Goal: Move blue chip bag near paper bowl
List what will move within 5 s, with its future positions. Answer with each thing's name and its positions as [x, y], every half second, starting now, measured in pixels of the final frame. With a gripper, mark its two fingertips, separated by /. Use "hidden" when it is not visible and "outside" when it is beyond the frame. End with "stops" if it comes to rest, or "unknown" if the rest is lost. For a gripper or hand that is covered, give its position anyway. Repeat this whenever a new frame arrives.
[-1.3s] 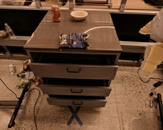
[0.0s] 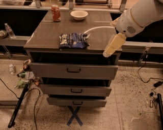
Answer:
blue chip bag: [74, 41] [74, 41] [74, 41] [74, 41] [74, 41] [74, 41] [73, 41] [72, 40] [75, 33] [81, 23] [85, 17]
robot gripper: [105, 55]/[110, 24] [100, 55]/[106, 24] [89, 52]/[96, 25] [81, 51]/[87, 26] [80, 47]/[88, 24] [79, 44]/[87, 30] [78, 42]/[84, 33] [77, 41]/[81, 36] [81, 33]/[84, 30] [87, 23]/[90, 20] [91, 16]/[93, 13]

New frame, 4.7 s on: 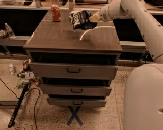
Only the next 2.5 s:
blue chip bag: [84, 20] [86, 16] [85, 17] [84, 20] [83, 21] [83, 22]
robot gripper: [89, 19]/[92, 17] [91, 15]/[93, 13] [90, 16]/[92, 14] [88, 18]/[91, 15] [87, 19]/[93, 15] [87, 20]/[95, 14]

